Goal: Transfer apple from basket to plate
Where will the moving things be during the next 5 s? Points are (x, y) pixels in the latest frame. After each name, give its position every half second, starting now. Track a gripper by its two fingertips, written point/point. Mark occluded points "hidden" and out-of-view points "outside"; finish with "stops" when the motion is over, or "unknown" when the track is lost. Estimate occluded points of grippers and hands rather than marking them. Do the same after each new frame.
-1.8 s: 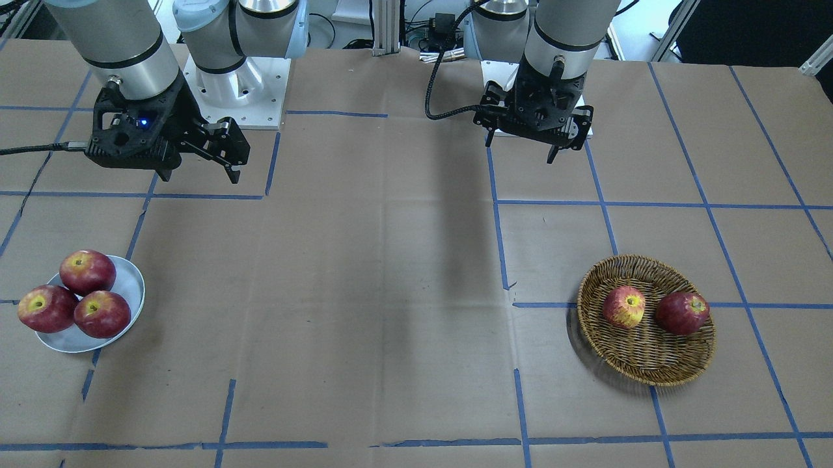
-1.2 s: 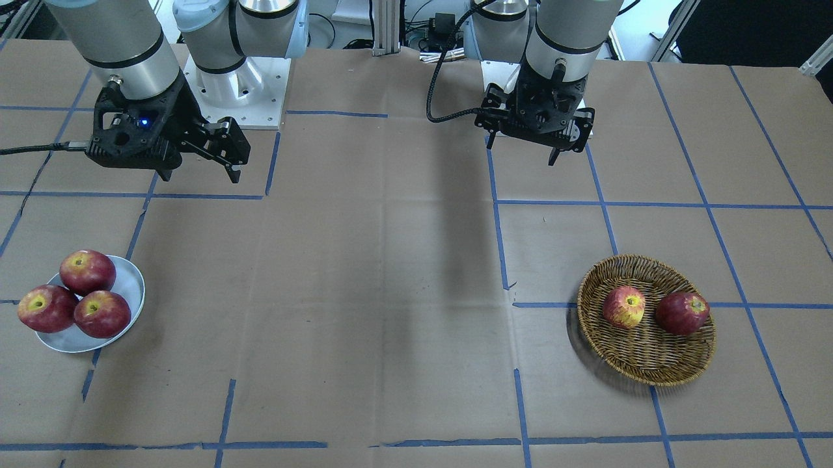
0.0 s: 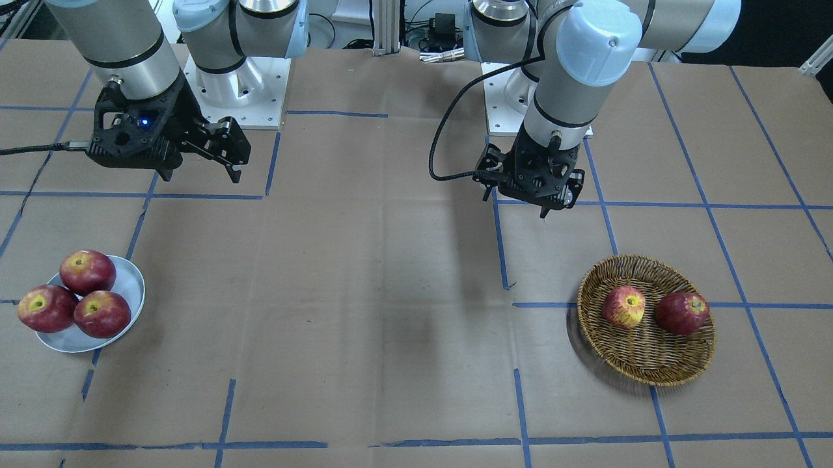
red-yellow apple: (625, 307) (625, 307) (625, 307) (625, 307) (625, 307) (625, 307) (619, 304) (581, 293) (478, 285) (391, 279) (386, 285)
robot's left gripper: (540, 214)/(488, 197) (570, 255)/(524, 233) (616, 290)/(571, 267) (639, 302)/(594, 280) (648, 306)/(605, 285) (642, 315)/(601, 295) (629, 314)/(603, 301) (586, 291)/(558, 282) (470, 268)/(442, 263) (397, 283)/(371, 280) (391, 293)/(365, 289)

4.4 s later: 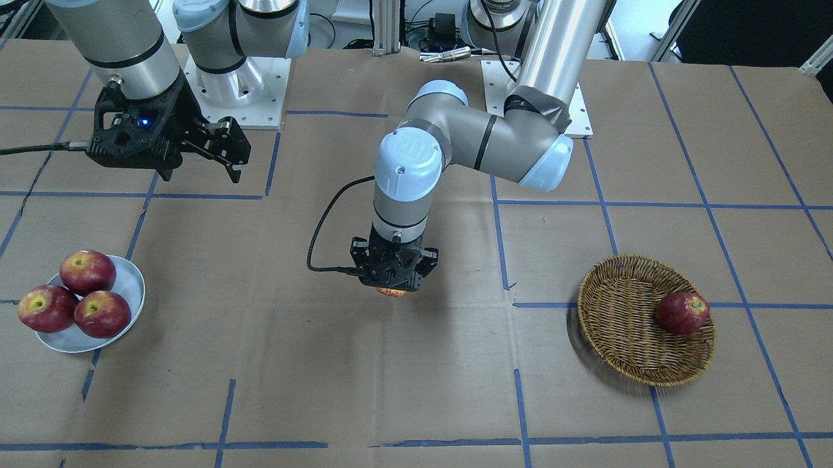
red-yellow apple: (392, 278) (387, 284) (382, 290) stops
robot's left gripper: (405, 279)/(378, 275) (391, 292)/(365, 288) (394, 292)/(364, 288) (409, 285)/(361, 277) (481, 226)/(428, 212) (552, 148)/(496, 132) (558, 142)/(501, 127) stops
robot's right gripper: (236, 178)/(173, 176) (236, 178)/(173, 176) (236, 178)/(173, 176) (236, 178)/(173, 176) (236, 178)/(174, 176) (242, 182)/(180, 179) (297, 209)/(237, 205) (377, 262)/(324, 257) (399, 294)/(351, 291) (398, 295)/(352, 292) (399, 294)/(361, 292)

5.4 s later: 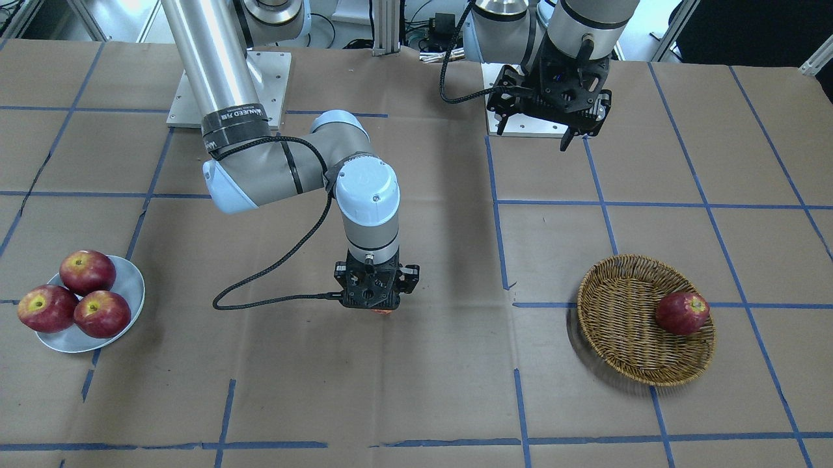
red-yellow apple: (381, 291) (271, 272) (161, 252) (90, 255) (61, 275) (62, 277) stops
robot's right gripper: (392, 295)/(366, 294) (336, 277)/(306, 275) (189, 252)/(156, 252) (101, 250)/(68, 251) (83, 277)/(50, 279) (73, 281)/(41, 283) (80, 282)/(40, 285) (81, 273)/(19, 277) (134, 224)/(72, 224) (209, 179)/(147, 176) (224, 164)/(161, 163)

